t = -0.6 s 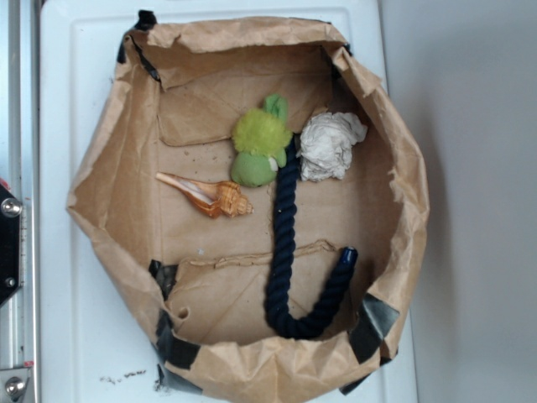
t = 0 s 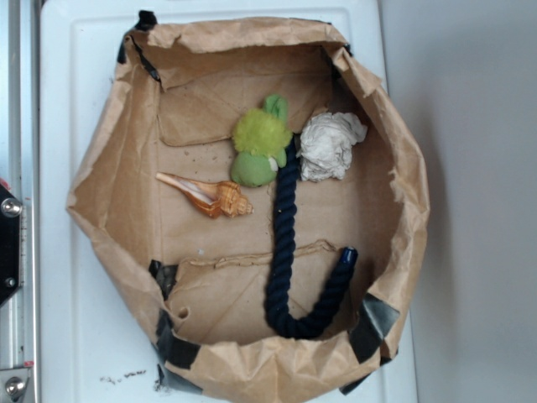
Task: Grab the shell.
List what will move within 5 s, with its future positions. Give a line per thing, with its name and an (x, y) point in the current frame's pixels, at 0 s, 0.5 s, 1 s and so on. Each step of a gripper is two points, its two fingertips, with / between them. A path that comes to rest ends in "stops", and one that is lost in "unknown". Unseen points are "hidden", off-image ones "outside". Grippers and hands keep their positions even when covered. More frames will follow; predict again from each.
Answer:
black robot gripper: outside outside (245, 172)/(235, 248) (250, 160)/(240, 233) (258, 139)/(248, 208) (254, 149)/(245, 213) (258, 153)/(249, 212) (272, 153)/(262, 206) (262, 160)/(256, 210) (240, 143)/(227, 193) (229, 140)/(216, 190)

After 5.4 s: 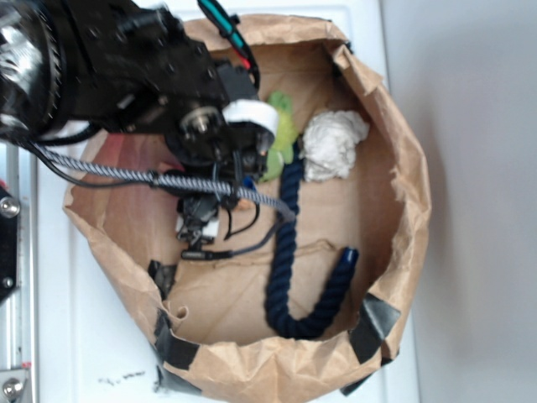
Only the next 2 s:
orange spiral seashell: (211, 196) (210, 194) (210, 193) (207, 199) (197, 184)
black robot gripper: (220, 137)/(207, 187) (216, 160)/(209, 209) (215, 174)/(210, 210) (212, 184)/(207, 215) (203, 167)/(197, 202)

